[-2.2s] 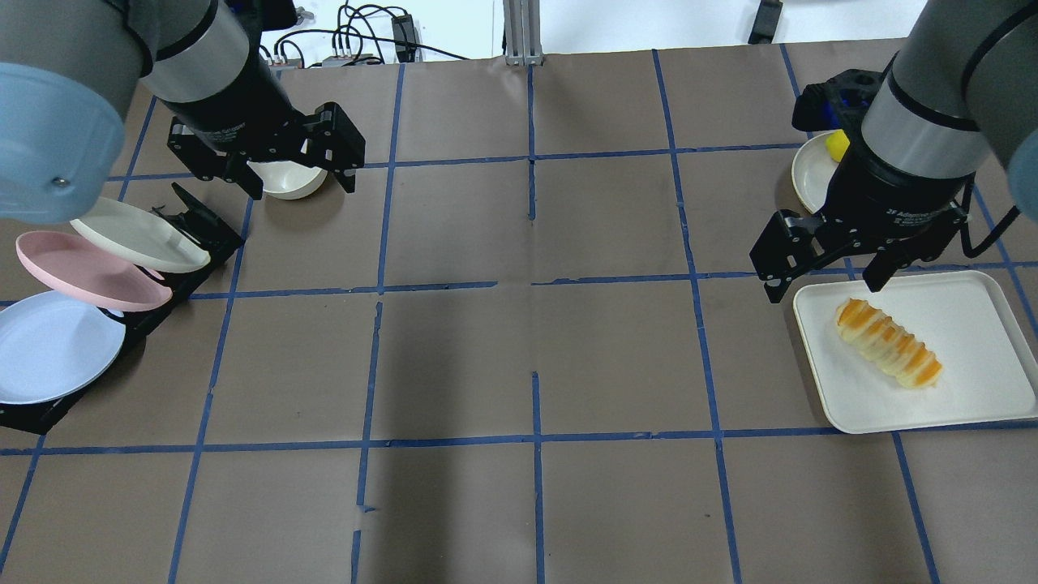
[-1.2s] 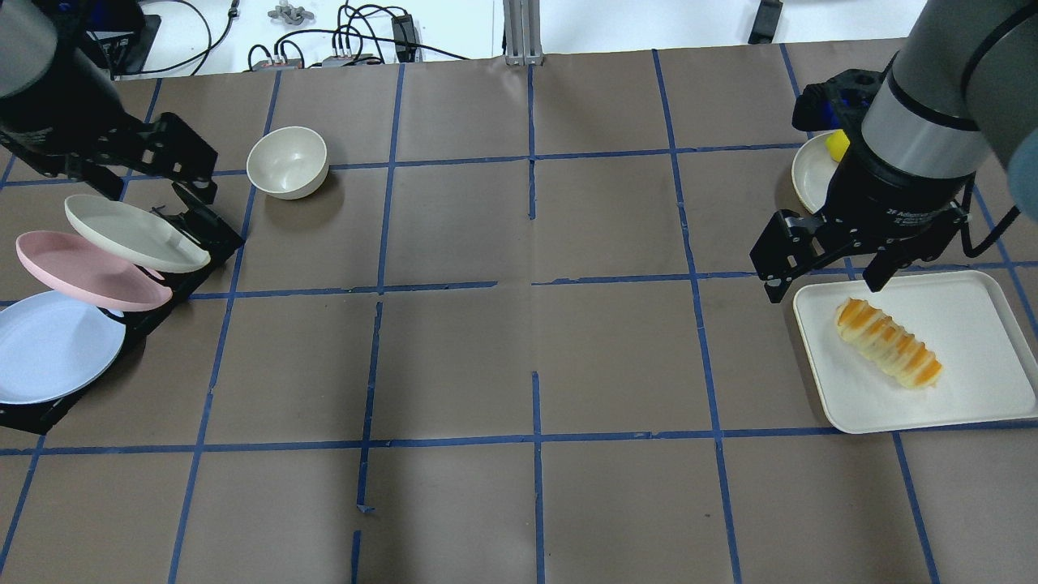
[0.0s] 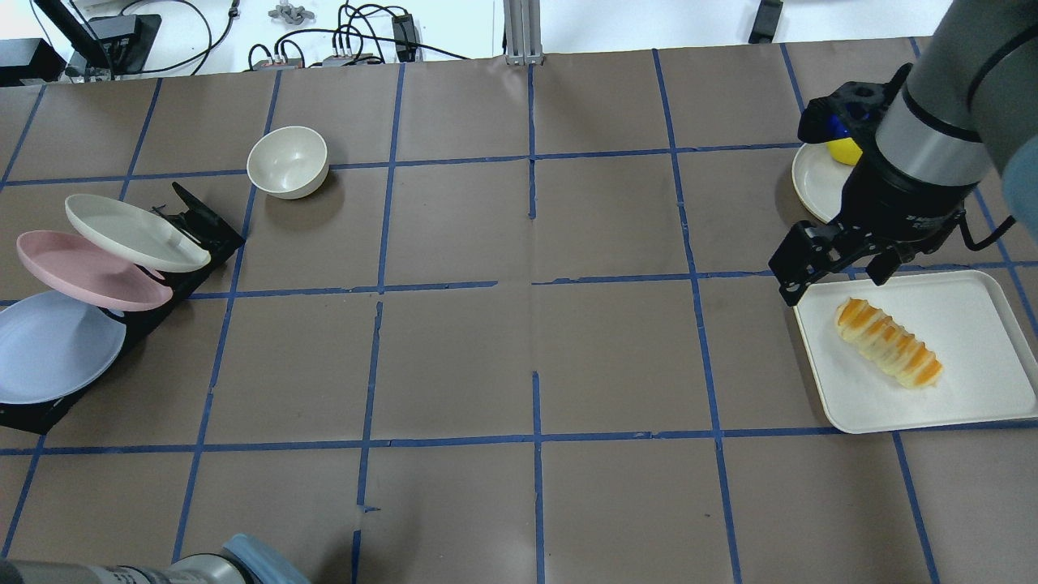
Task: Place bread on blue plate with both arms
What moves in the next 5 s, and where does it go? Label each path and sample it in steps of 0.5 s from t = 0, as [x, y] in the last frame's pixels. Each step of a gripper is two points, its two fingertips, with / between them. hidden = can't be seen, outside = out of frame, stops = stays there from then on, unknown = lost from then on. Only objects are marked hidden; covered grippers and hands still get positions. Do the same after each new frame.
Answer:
blue plate: [52, 347] [52, 347] [52, 347] [52, 347] [52, 347] [53, 353] [45, 351] [26, 343] [3, 326] [3, 291] [75, 223]
golden striped bread roll: [887, 342] [887, 342] [887, 342] [887, 342] [887, 342] [887, 342] [895, 340] [912, 330] [920, 312] [898, 304] [871, 299]
robot's left gripper: outside outside outside outside/[6, 332] outside/[21, 334] [9, 334]/[16, 334] [1, 331]/[3, 332] outside outside outside [2, 174]/[6, 175]
robot's right gripper: [790, 299]/[871, 282] [883, 323]/[941, 291] [902, 336]/[947, 297] [894, 331]/[931, 291] [886, 333]/[920, 294] [872, 350]/[904, 312] [873, 349]/[910, 315] [910, 328]/[919, 323] [915, 295]/[920, 293] [890, 286]/[897, 285] [863, 280]/[870, 279]

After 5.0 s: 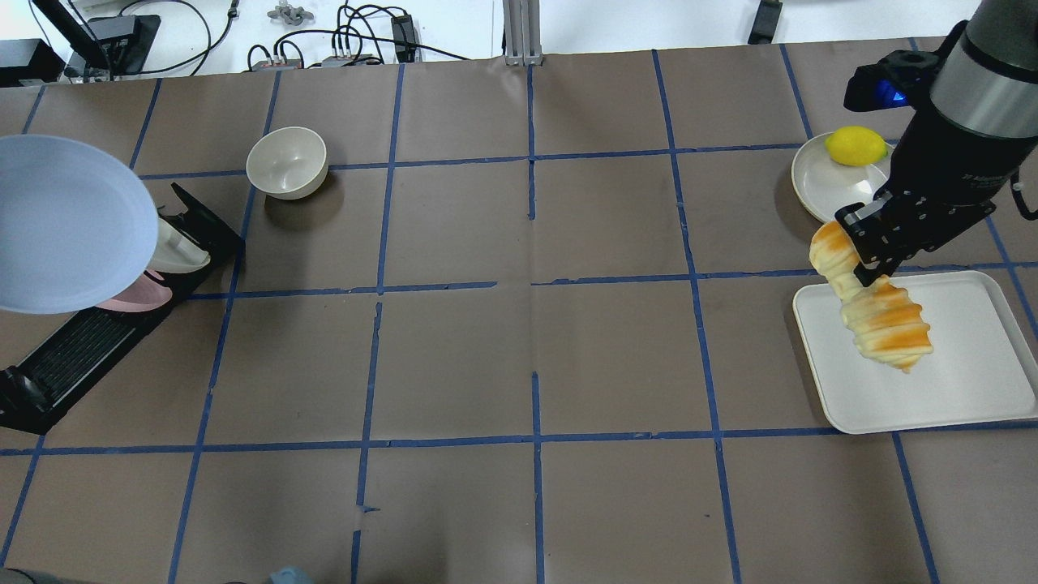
blue plate: [62, 224] [245, 205] [406, 245] [479, 273] [507, 280] [533, 287] [546, 291] stops
golden striped bread roll: [871, 298] [872, 300] [878, 303] [884, 303] [882, 310] [880, 316] [865, 318] [836, 315] [756, 294] [637, 263] [584, 268]
robot's left gripper: outside [195, 154]/[199, 156] [364, 203]/[369, 205] [437, 232]/[442, 234] [480, 248]/[485, 250] [491, 244]/[505, 247] [390, 194]/[443, 210] [314, 190]/[387, 208] [257, 202]/[340, 208] [254, 213]/[338, 214] [257, 224]/[340, 225]
robot's right gripper: [863, 280]/[870, 279] [863, 281]/[870, 280] [869, 284]/[876, 283] [875, 285]/[882, 283] [874, 286]/[881, 285] [870, 299]/[877, 297] [870, 301]/[876, 300] [860, 299]/[867, 298] [739, 280]/[745, 278] [631, 234]/[637, 233] [560, 251]/[564, 250]

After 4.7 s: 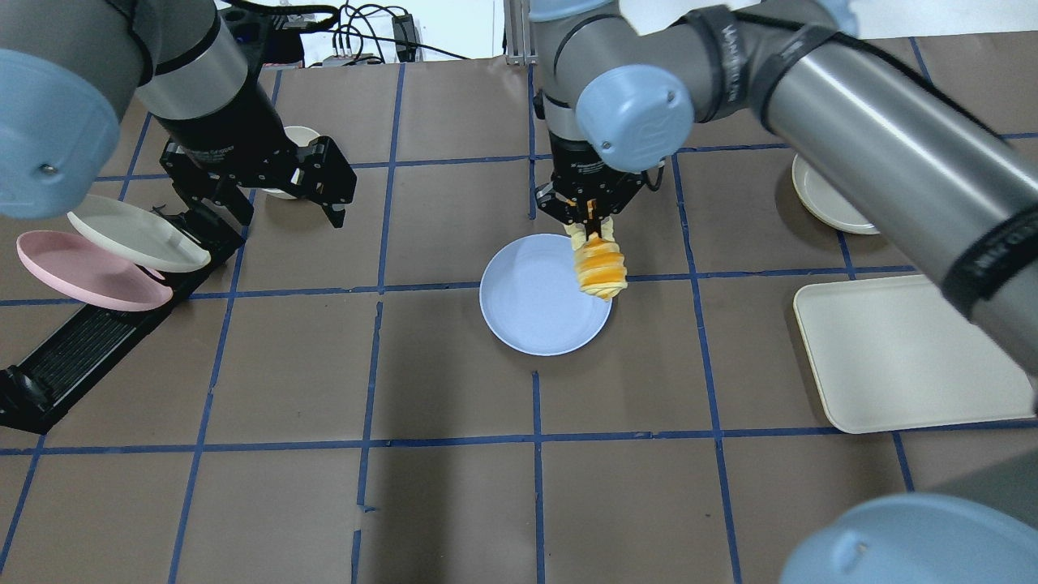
golden striped bread roll: [597, 260] [576, 273] [556, 286] stops
robot's right gripper: [593, 237]/[598, 235] [555, 259]/[560, 258] [543, 267]/[571, 261] [556, 255]/[616, 239] [704, 249]/[773, 228] [827, 257]/[907, 236] [820, 259]/[902, 242] [820, 263]/[900, 244] stops

